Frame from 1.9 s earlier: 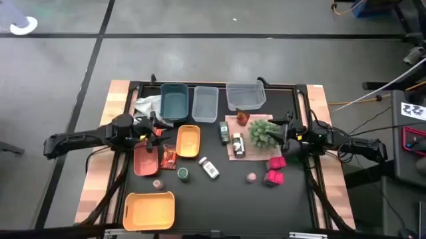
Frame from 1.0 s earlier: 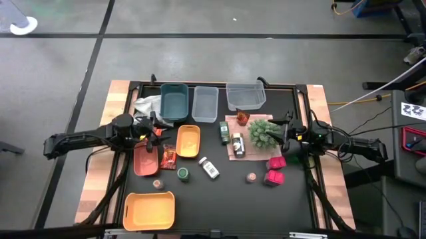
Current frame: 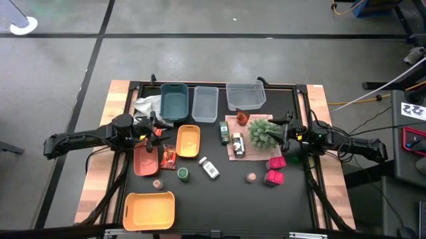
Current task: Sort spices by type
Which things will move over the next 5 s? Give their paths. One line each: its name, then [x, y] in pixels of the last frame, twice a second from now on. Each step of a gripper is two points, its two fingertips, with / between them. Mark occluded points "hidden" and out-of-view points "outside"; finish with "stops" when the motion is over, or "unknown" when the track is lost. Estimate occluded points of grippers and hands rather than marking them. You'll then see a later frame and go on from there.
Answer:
orange-brown spice packet: [243, 118] [243, 118] [243, 118] [243, 118] [243, 118] [243, 118] [242, 115] [239, 110] [241, 97] [242, 91] [239, 96]
robot's left gripper: [172, 129]/[171, 137] [172, 129]/[171, 137] [171, 121]/[172, 128] [171, 121]/[172, 128] [171, 121]/[172, 129] [171, 122]/[172, 129] [171, 122]/[172, 129] [171, 122]/[172, 129] [171, 122]/[172, 129] [170, 121]/[172, 128] [169, 118]/[170, 124]
robot's right gripper: [266, 132]/[268, 121] [269, 127]/[270, 117] [268, 120]/[271, 109] [254, 114]/[259, 104] [245, 110]/[251, 101] [242, 117]/[247, 109] [241, 115]/[243, 113] [239, 110]/[239, 110] [241, 88]/[241, 88] [241, 91]/[241, 90] [240, 93]/[242, 89]

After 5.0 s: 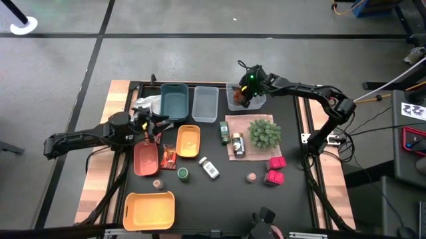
robot's left gripper: [169, 118]/[170, 124] [166, 112]/[167, 119] [166, 112]/[166, 117] [168, 109]/[171, 115] [151, 126]/[158, 130] [154, 134]/[161, 138] [154, 136]/[161, 140] [153, 137]/[160, 140] [156, 138]/[157, 139] [155, 137]/[155, 137] [156, 134]/[156, 134]
robot's right gripper: [240, 93]/[242, 89] [241, 91]/[245, 85] [247, 84]/[251, 78] stops

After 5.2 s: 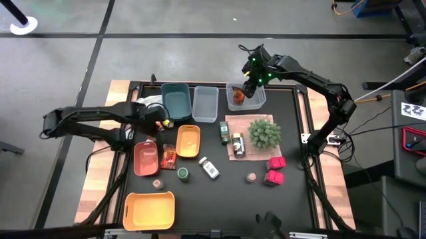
red-orange spice packet: [156, 126] [155, 121] [173, 115] [197, 108] [205, 109] [206, 112] [206, 115] [208, 112] [219, 101] [231, 94] [232, 96]
robot's left gripper: [156, 133]/[156, 133] [156, 132]/[156, 132] [177, 121]/[177, 121] [196, 118]/[196, 118] [205, 120]/[205, 120] [205, 123]/[205, 123] [206, 125]/[206, 126] [205, 122]/[206, 126] [204, 118]/[206, 126] stops
robot's right gripper: [242, 89]/[246, 84] [238, 94]/[241, 90] [230, 101]/[234, 98] [213, 109]/[216, 105] [210, 112]/[214, 108] [204, 115]/[208, 109] [205, 117]/[206, 115] [206, 116]/[206, 115] [218, 94]/[219, 93] [230, 85]/[230, 84] [230, 87]/[230, 86]

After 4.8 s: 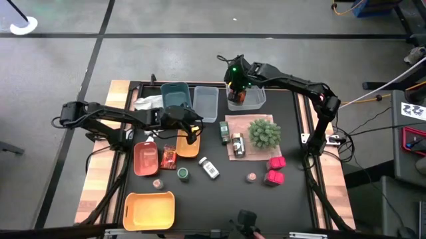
robot's left gripper: [203, 119]/[205, 126] [203, 119]/[205, 126] [203, 119]/[205, 126] [203, 119]/[205, 126] [203, 119]/[205, 126] [203, 119]/[205, 126] [203, 119]/[205, 126] [197, 118]/[199, 124] [178, 145]/[179, 151] [171, 155]/[172, 160] [171, 155]/[173, 163]
robot's right gripper: [230, 85]/[231, 84] [230, 90]/[230, 89] [230, 94]/[231, 90] [232, 96]/[233, 92] [234, 98]/[234, 94] [237, 101]/[238, 97] [241, 104]/[242, 100] [246, 107]/[246, 103] stops

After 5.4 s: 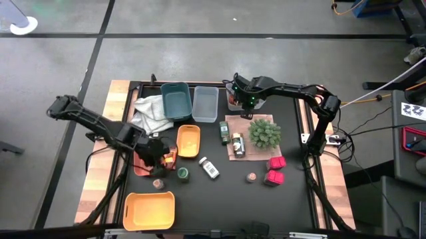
small pink-lidded spice jar: [158, 185] [158, 185] [158, 185] [158, 185] [158, 185] [158, 185] [158, 185] [158, 184] [158, 182] [157, 180] [149, 170]
robot's left gripper: [163, 170]/[166, 177] [150, 183]/[158, 186] [149, 186]/[159, 188] [152, 184]/[162, 185] [153, 182]/[164, 183] [153, 182]/[163, 182] [155, 183]/[163, 184] [155, 183]/[164, 185] [155, 185]/[161, 186] [156, 184]/[162, 185] [148, 171]/[155, 170]

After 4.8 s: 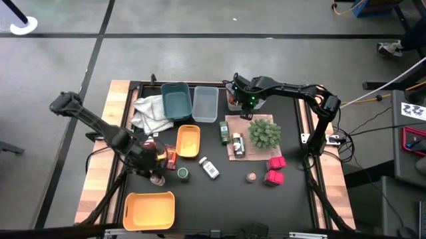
small pink-lidded spice jar: [157, 179] [143, 161] [142, 154] [146, 157] [149, 162] stops
robot's left gripper: [154, 178]/[161, 178] [138, 159]/[145, 157] [138, 155]/[145, 153] [145, 158]/[152, 156] [147, 164]/[155, 162] [147, 164]/[155, 163] [148, 164]/[155, 163] [149, 161]/[156, 160] stops

